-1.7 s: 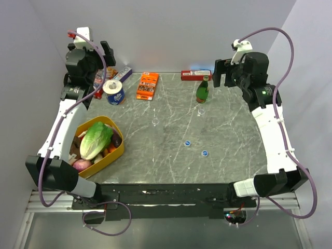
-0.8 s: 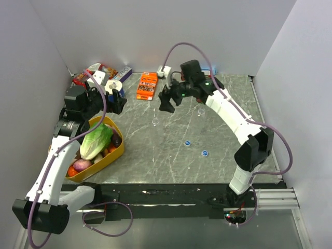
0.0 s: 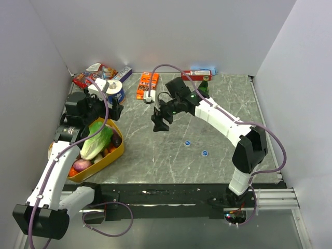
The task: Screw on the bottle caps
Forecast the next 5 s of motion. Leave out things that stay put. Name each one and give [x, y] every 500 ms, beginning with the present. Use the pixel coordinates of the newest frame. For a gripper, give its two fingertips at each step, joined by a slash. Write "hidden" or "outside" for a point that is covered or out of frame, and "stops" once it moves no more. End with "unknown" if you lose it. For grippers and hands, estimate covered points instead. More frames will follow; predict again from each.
clear plastic bottle: [156, 133] [160, 119] [158, 111] [152, 111] [150, 111] [148, 113] [145, 115] [143, 117] stops
robot's left gripper: [105, 100]/[123, 106] [110, 102]/[127, 110] [142, 113]/[151, 126] [156, 111]/[162, 125] [158, 112]/[162, 123] [160, 121]/[161, 126] [152, 120]/[155, 124] [148, 122]/[152, 127] stops
robot's right gripper: [154, 130]/[155, 117] [153, 125]/[154, 120] [161, 92]/[163, 87] [155, 101]/[156, 97] [155, 100]/[155, 95] [179, 117]/[182, 103] [206, 158]/[205, 148] [207, 157]/[203, 149] [207, 157]/[203, 150] stops

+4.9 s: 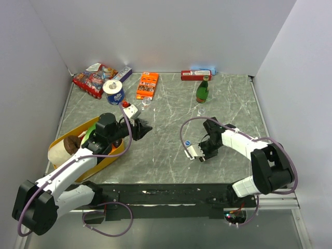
clear plastic bottle: [143, 118] [148, 126] [152, 134] [155, 138] [155, 138] [156, 138] [156, 136] [157, 127] stops
robot's left gripper: [148, 123]/[152, 127] [152, 127]/[155, 132] [163, 134]/[164, 140] [166, 136]/[166, 142] [165, 136]/[166, 142] [166, 137]/[166, 143] [164, 136]/[166, 141] [162, 129]/[166, 134] [161, 129]/[165, 132] [160, 128]/[164, 132] [163, 127]/[167, 130]
robot's right gripper: [205, 157]/[203, 152] [204, 138]/[202, 133] [184, 127]/[181, 121] [179, 135]/[175, 130] [177, 135]/[173, 130] [176, 136]/[172, 131] [172, 130]/[169, 124] [164, 116]/[164, 110] [161, 112]/[163, 107] [161, 112]/[163, 107] [159, 116]/[162, 108]

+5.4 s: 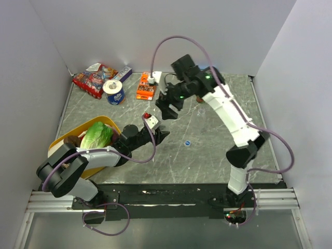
clear plastic bottle: [161, 128] [161, 136] [162, 138] [162, 138] [162, 137] [162, 136] [161, 132] [159, 127] [159, 126] [160, 127] [161, 132]
blue and white bottle cap: hidden [174, 127] hidden hidden hidden hidden hidden hidden hidden hidden [173, 120]
robot's left gripper: [166, 128]/[169, 132] [167, 138]/[169, 143] [168, 141]/[169, 146] [169, 141]/[170, 146] [169, 140]/[170, 146] [168, 138]/[169, 144] [164, 132]/[166, 137] [157, 127]/[161, 131] [156, 127]/[160, 131] [159, 126]/[163, 130] [165, 133]/[167, 138]
robot's right gripper: [164, 118]/[167, 104] [190, 150]/[182, 134] [183, 143]/[175, 130] [183, 140]/[176, 130] [181, 136]/[176, 131] [178, 135]/[175, 130] [173, 127]/[171, 122] [166, 118]/[167, 113] [166, 116]/[168, 112] [164, 115]/[168, 103] [188, 137]/[184, 121]

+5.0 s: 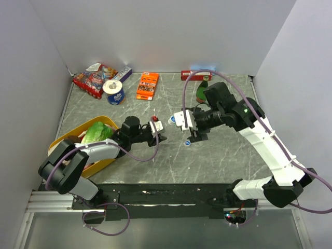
robot's left gripper: [165, 133]/[167, 138] [166, 137]/[167, 142] [166, 136]/[166, 141] [166, 135]/[167, 141] [166, 135]/[167, 141] [166, 135]/[167, 141] [163, 131]/[165, 136] [159, 127]/[163, 131] [161, 128]/[163, 134] [164, 132]/[165, 137] [164, 134]/[164, 140]
robot's right gripper: [188, 137]/[184, 121] [182, 135]/[175, 123] [181, 138]/[174, 128] [180, 136]/[174, 127] [179, 135]/[173, 126] [177, 133]/[173, 127] [172, 123]/[171, 117] [168, 112]/[171, 108] [177, 116]/[177, 104] [177, 136]/[171, 124] [178, 131]/[172, 122]

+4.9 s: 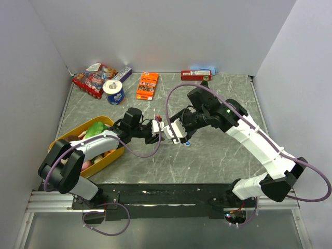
robot's left gripper: [164, 134]/[164, 139] [164, 134]/[165, 140] [162, 133]/[163, 139] [160, 128]/[162, 133] [157, 127]/[160, 132] [157, 131]/[161, 135] [163, 130]/[166, 135] [164, 135]/[165, 141] stops
robot's right gripper: [177, 131]/[172, 121] [178, 129]/[174, 122] [175, 126]/[173, 120] [173, 120]/[173, 115] [172, 117]/[174, 113] [169, 117]/[172, 112] [171, 115]/[174, 103] [182, 129]/[178, 113] [181, 134]/[174, 121] [179, 135]/[172, 124] [177, 131]/[173, 126]

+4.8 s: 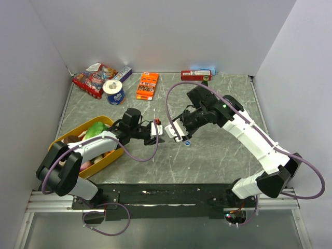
robot's left gripper: [165, 135]/[165, 141] [161, 130]/[163, 136] [155, 129]/[158, 134] [154, 128]/[158, 133] [164, 129]/[166, 134] [165, 133]/[166, 139] [164, 137]/[164, 143] [163, 138]/[163, 144] [163, 138]/[163, 144] [161, 138]/[162, 143] [160, 131]/[162, 137]
robot's right gripper: [177, 132]/[173, 126] [175, 125]/[173, 119] [172, 121]/[173, 117] [171, 120]/[173, 116] [164, 118]/[168, 107] [185, 133]/[182, 117] [181, 133]/[175, 120] [183, 136]/[176, 125] [179, 134]/[174, 127] [175, 130]/[173, 125] [171, 120]/[171, 115]

